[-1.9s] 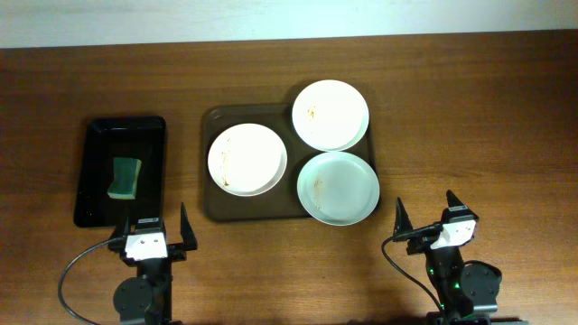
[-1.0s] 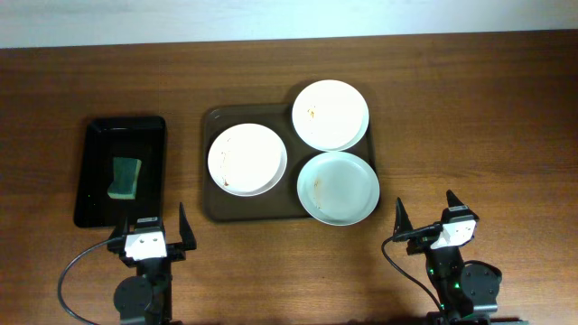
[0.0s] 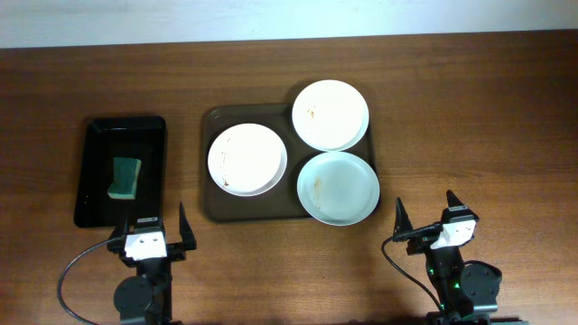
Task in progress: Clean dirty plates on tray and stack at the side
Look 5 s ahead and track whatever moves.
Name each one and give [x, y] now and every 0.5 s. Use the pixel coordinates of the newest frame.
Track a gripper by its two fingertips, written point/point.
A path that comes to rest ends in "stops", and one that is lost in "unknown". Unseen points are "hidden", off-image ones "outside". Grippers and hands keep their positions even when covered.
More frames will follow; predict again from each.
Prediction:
robot's left gripper: [129, 211]/[179, 205] [129, 211]/[179, 205] [129, 211]/[179, 205] [129, 210]/[178, 205] [134, 208]/[183, 205] [126, 190]/[176, 185] [96, 100]/[153, 94] [91, 116]/[145, 104] [123, 143]/[156, 135] [121, 153]/[153, 149] [113, 150]/[145, 145]
robot's right gripper: [400, 199]/[446, 192] [400, 199]/[446, 192] [400, 199]/[446, 192] [400, 199]/[446, 192] [399, 199]/[446, 192] [388, 202]/[433, 188] [387, 184]/[432, 158] [298, 122]/[332, 101] [263, 150]/[290, 138] [266, 157]/[289, 153] [275, 159]/[289, 156]

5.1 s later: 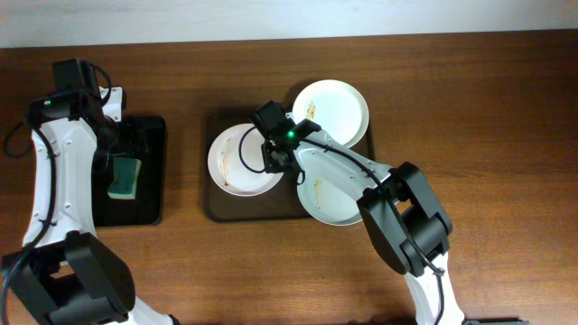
green sponge: [125, 178] [125, 178] [125, 178] [125, 178] [125, 180] [135, 138] [132, 132] [185, 138] [230, 151] [229, 158] [228, 168]
robot's left gripper: [112, 150]/[145, 145] [115, 168]/[142, 164] [95, 177]/[126, 175] [110, 182]/[133, 181] [129, 185]/[129, 185] [134, 129]/[134, 129] [135, 134]/[135, 134] [174, 133]/[174, 133] [237, 154]/[237, 154] [226, 150]/[226, 150] [230, 178]/[230, 178]

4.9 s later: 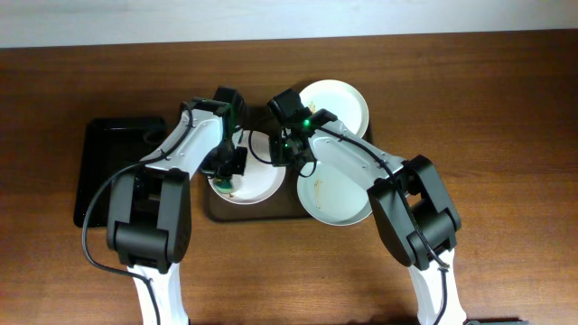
green sponge: [226, 174] [235, 141] [225, 172] [249, 171] [235, 152] [245, 137] [242, 134] [238, 149] [232, 150] [224, 146] [215, 136]
robot's left gripper: [227, 179]/[227, 179] [234, 138]/[234, 138] [227, 177]/[227, 177] [253, 174]/[253, 174] [231, 151]/[231, 151] [223, 124]/[223, 124] [220, 118]/[220, 118] [240, 153]/[240, 153] [232, 151]/[232, 151] [221, 151]/[221, 151] [209, 128]/[209, 128]

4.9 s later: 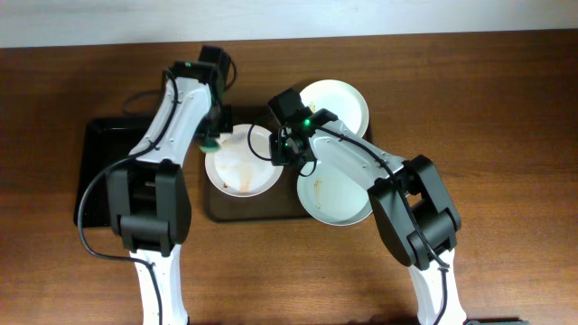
green sponge: [212, 135] [227, 140] [242, 144] [257, 149] [254, 144] [238, 132] [209, 106] [216, 103] [223, 100] stops
pale pink plate: [245, 161] [255, 159] [265, 158] [275, 156] [275, 153] [275, 155] [267, 152] [262, 158] [256, 165] [264, 164] [283, 137]
robot's left gripper: [211, 140]/[211, 140] [207, 128]/[207, 128] [232, 140]/[232, 140] [261, 152]/[261, 152] [254, 147]/[254, 147] [238, 134]/[238, 134] [210, 108]/[210, 108] [221, 104]/[221, 104] stops
robot's right gripper: [282, 156]/[283, 156] [292, 159]/[292, 159] [307, 147]/[307, 147] [308, 141]/[309, 140] [308, 137]/[308, 137] [307, 138]/[307, 138] [299, 137]/[300, 137] [294, 150]/[294, 150] [287, 164]/[296, 163] [290, 166]/[290, 166] [338, 120]/[338, 120]

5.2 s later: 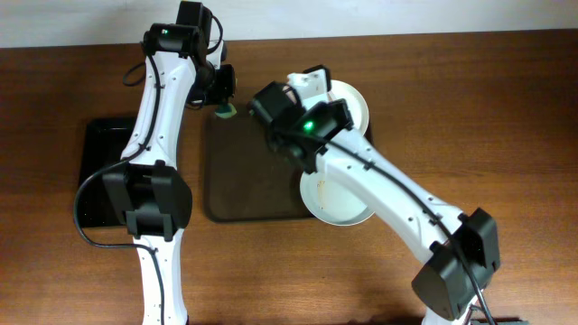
green sponge: [226, 99] [228, 103] [240, 105] [247, 98] [245, 88] [242, 82] [242, 69] [255, 67] [254, 71] [255, 73] [262, 71]
pale pink plate: [294, 119] [297, 109] [296, 115] [286, 129] [269, 129] [266, 84] [269, 55] [270, 54] [269, 55] [269, 57] [267, 60]
robot's left gripper: [226, 100]/[226, 100] [228, 105]/[228, 105] [237, 108]/[237, 108] [249, 104]/[249, 104] [245, 92]/[245, 92] [245, 87]/[245, 87] [244, 65]/[244, 65] [251, 67]/[251, 67] [242, 59]/[242, 59] [258, 62]/[258, 62] [242, 64]/[242, 64]
robot's right gripper: [344, 110]/[344, 110] [322, 106]/[322, 106] [328, 117]/[328, 117] [327, 128]/[327, 128] [306, 132]/[306, 132] [308, 91]/[308, 91] [307, 72]/[307, 72] [305, 74]/[305, 74] [303, 75]/[303, 75] [303, 76]/[303, 76] [302, 81]/[302, 82]

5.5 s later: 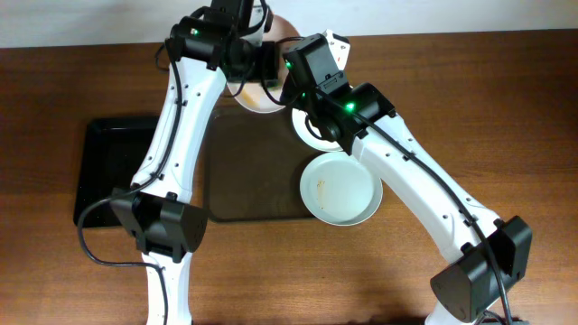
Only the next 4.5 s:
green sponge: [268, 69] [245, 60] [221, 51] [203, 45] [208, 48] [210, 51] [227, 55] [239, 59] [242, 66] [244, 72]
pale pink plate: [266, 63] [276, 78] [286, 92] [295, 105] [299, 113] [312, 117] [422, 128] [454, 156] [452, 161] [450, 166]
robot's left gripper: [272, 71]/[272, 71] [239, 70]/[239, 70] [261, 83]/[261, 83] [204, 49]/[204, 49] [212, 54]/[212, 54] [212, 54]/[212, 54] [231, 59]/[231, 59] [245, 62]/[245, 62] [249, 67]/[249, 67] [248, 75]/[248, 75]
robot's right gripper: [302, 82]/[302, 82] [300, 84]/[300, 84] [304, 91]/[304, 91] [338, 100]/[338, 100] [322, 124]/[323, 124] [337, 122]/[337, 122] [483, 136]/[483, 136] [486, 178]/[486, 179] [462, 183]/[482, 200] [373, 175]/[397, 182]

